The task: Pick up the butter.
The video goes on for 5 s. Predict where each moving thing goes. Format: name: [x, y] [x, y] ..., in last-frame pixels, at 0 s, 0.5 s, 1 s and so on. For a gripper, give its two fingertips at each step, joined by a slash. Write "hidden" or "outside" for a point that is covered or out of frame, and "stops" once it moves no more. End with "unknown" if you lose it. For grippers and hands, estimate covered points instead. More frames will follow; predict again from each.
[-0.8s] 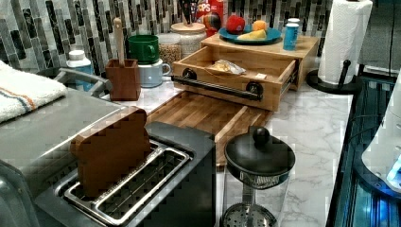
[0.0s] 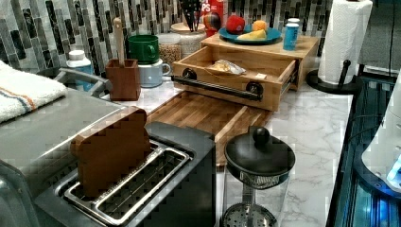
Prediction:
black two-finger robot gripper: [195, 31]/[190, 29] [217, 41]/[219, 38] [231, 34]/[236, 31] [236, 29]/[250, 29] [233, 36]/[258, 39] [238, 50]/[266, 54] [246, 66]/[273, 71] [250, 76]/[273, 79] [252, 80]/[269, 83] [256, 80]/[270, 83] [256, 76]/[268, 78]

